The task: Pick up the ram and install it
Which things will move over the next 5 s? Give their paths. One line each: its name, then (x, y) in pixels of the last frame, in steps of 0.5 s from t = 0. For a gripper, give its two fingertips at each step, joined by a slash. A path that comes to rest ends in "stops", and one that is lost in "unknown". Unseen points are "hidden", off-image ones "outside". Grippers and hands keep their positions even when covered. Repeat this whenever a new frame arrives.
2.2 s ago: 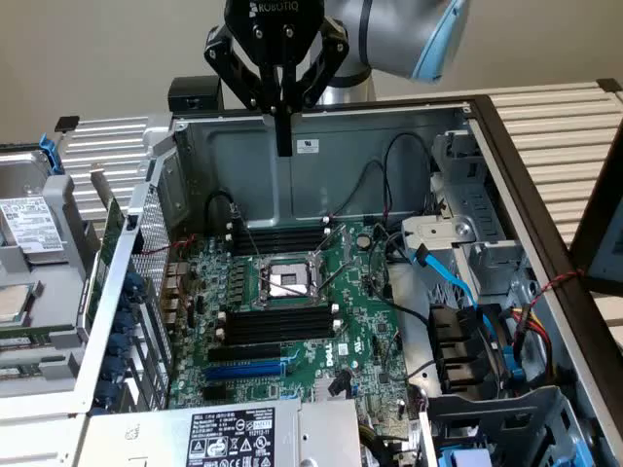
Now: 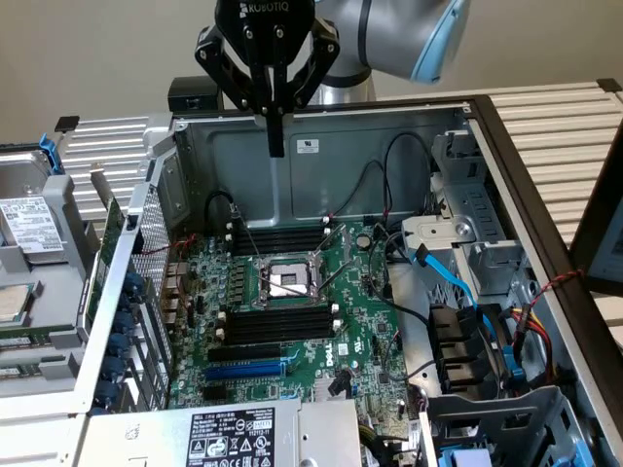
black two-finger gripper: (274, 157)/(280, 157) (254, 158)/(261, 158) (235, 160)/(242, 160) (215, 161)/(223, 161) (195, 163)/(203, 162) (174, 165)/(182, 164) (151, 167)/(159, 166) (129, 169)/(137, 168) (111, 172)/(118, 171) (89, 176)/(97, 175) (67, 182)/(75, 181)

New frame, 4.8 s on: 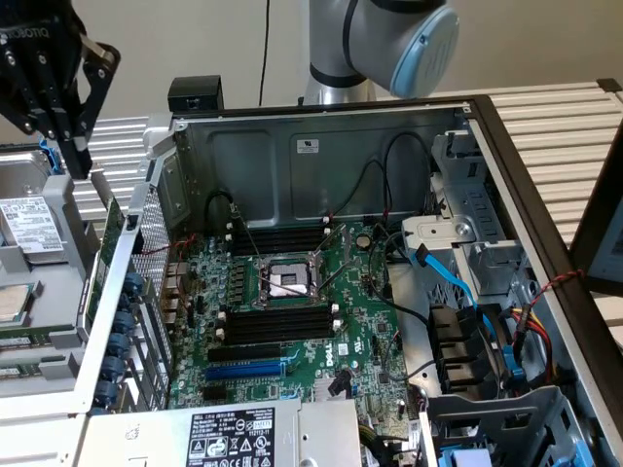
black two-finger gripper: (76, 179)/(84, 178) (53, 186)/(61, 185) (31, 190)/(39, 189) (19, 193)/(26, 192) outside outside outside outside outside outside outside

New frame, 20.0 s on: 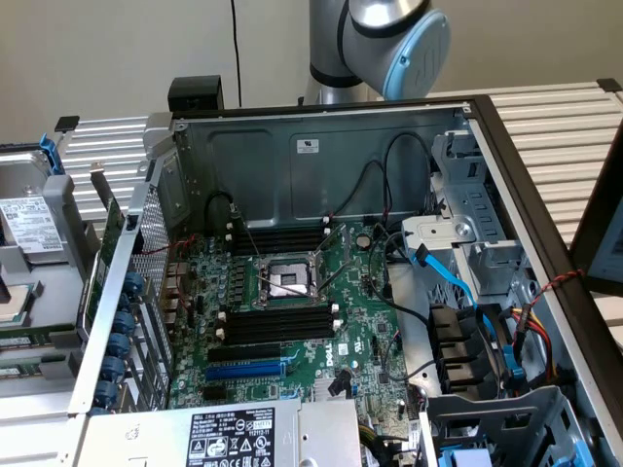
black two-finger gripper: (4, 303)/(0, 333) (6, 305)/(0, 336) (9, 308)/(0, 339) (11, 312)/(0, 343) (13, 316)/(1, 348) (17, 323)/(4, 355) (19, 328)/(8, 361) (23, 335)/(11, 368) (25, 340)/(14, 374) (27, 343)/(16, 376) (29, 347)/(18, 380)

